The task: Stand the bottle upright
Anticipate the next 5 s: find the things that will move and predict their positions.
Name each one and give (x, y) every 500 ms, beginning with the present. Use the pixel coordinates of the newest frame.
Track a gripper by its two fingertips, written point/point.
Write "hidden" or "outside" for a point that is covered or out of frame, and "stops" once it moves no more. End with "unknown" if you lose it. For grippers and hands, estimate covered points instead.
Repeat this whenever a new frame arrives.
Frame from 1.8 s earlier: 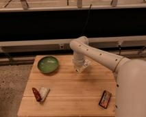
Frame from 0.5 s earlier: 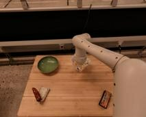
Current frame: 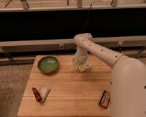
clear plastic bottle with white cap: (84, 67) (86, 71) (87, 73) (87, 73) (87, 73) (87, 73) (87, 73) (87, 73) (87, 74) (88, 72) (88, 71)
robot's right gripper: (84, 74)/(75, 69) (81, 72)/(79, 71) (82, 73)/(77, 71) (89, 76)/(75, 72) (92, 79)/(77, 75) (92, 82)/(77, 79) (93, 83)/(78, 79) (90, 84)/(81, 82) (86, 83)/(84, 83) (85, 80)/(84, 80) (85, 77)/(84, 77)

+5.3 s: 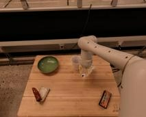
clear plastic bottle with white cap: (88, 71) (88, 71) (88, 70) (88, 70) (87, 70) (87, 71) (87, 71) (87, 71) (86, 70) (85, 69) (85, 68)
robot's right gripper: (85, 76)/(84, 76) (82, 76)/(81, 75) (82, 75)/(81, 75) (82, 74)/(81, 73) (82, 72)/(81, 71) (80, 71)/(80, 70) (81, 73)/(80, 72) (79, 72)/(78, 71) (77, 70)/(77, 69) (77, 70)/(77, 69) (77, 66)/(77, 66)

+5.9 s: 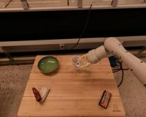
clear plastic bottle with white cap: (83, 67) (83, 67) (86, 70) (84, 71) (82, 73) (80, 74) (79, 75) (81, 74) stops
robot's right gripper: (80, 66)/(79, 65) (81, 65)/(81, 64) (84, 65)/(84, 65) (85, 66)/(85, 65) (83, 67)/(83, 66) (82, 69)/(82, 67) (82, 74)/(81, 64) (83, 76)/(82, 62) (83, 77)/(82, 63) (84, 79)/(83, 65) (85, 80)/(84, 66)

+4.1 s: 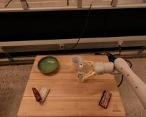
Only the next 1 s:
robot's right gripper: (83, 78)/(83, 63) (84, 79)/(83, 65) (85, 80)/(84, 66)

